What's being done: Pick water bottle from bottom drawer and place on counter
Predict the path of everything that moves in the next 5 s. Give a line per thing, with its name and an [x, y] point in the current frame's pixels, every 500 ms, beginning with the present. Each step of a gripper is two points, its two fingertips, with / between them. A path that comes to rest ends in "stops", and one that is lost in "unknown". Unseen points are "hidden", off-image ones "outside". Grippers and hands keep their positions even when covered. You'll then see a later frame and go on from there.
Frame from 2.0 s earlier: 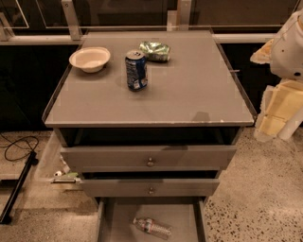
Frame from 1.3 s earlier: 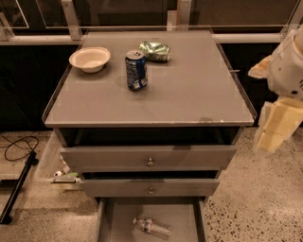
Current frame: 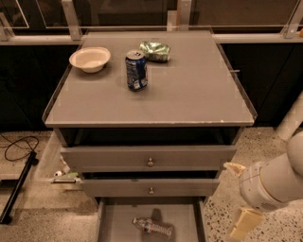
robot gripper: [224, 165]/[232, 240] [221, 171]/[226, 240] [218, 175]/[221, 240] [218, 187]/[213, 240] [214, 197]/[206, 240] [211, 201]/[203, 240] [203, 197]/[200, 240] [196, 198]/[195, 240] [189, 199]/[191, 240] [183, 201]/[187, 240] [180, 202]/[185, 240]

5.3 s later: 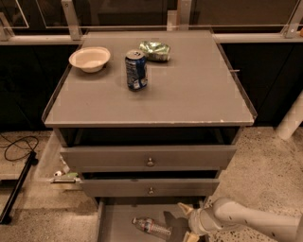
robot gripper: [178, 204]/[184, 240] [174, 209]/[180, 240] [171, 212]/[176, 240] [172, 211]/[175, 240] [173, 212]/[173, 240] [172, 212]/[170, 240] [169, 216]/[167, 240] [166, 221]/[163, 239] [164, 223]/[161, 238] stops

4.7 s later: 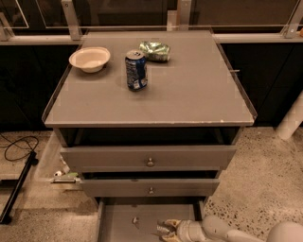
clear plastic water bottle: [153, 227] [155, 228] [158, 229] [164, 229] [170, 225] [176, 215] [184, 201] [188, 196] [189, 196] [198, 182] [207, 169]
robot gripper: [164, 222]/[161, 238] [167, 223]/[164, 240] [171, 223]/[168, 240] [176, 221]/[174, 240] [183, 217]/[180, 239] [190, 207]/[188, 229] [201, 194]/[198, 217] [205, 187]/[203, 212] [207, 187]/[205, 213] [218, 172]/[217, 201] [230, 157]/[228, 189]

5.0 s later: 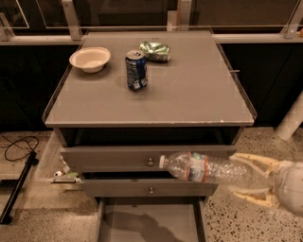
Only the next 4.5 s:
clear plastic water bottle: [207, 169] [213, 139] [212, 121] [206, 107] [201, 93] [197, 82] [196, 77] [192, 78] stops
robot gripper: [230, 157]/[228, 189] [238, 127]/[235, 159] [235, 110]/[231, 139] [228, 97]/[224, 124] [221, 83]/[217, 109] [216, 74]/[211, 97] [214, 73]/[207, 92] [210, 74]/[202, 91] stops

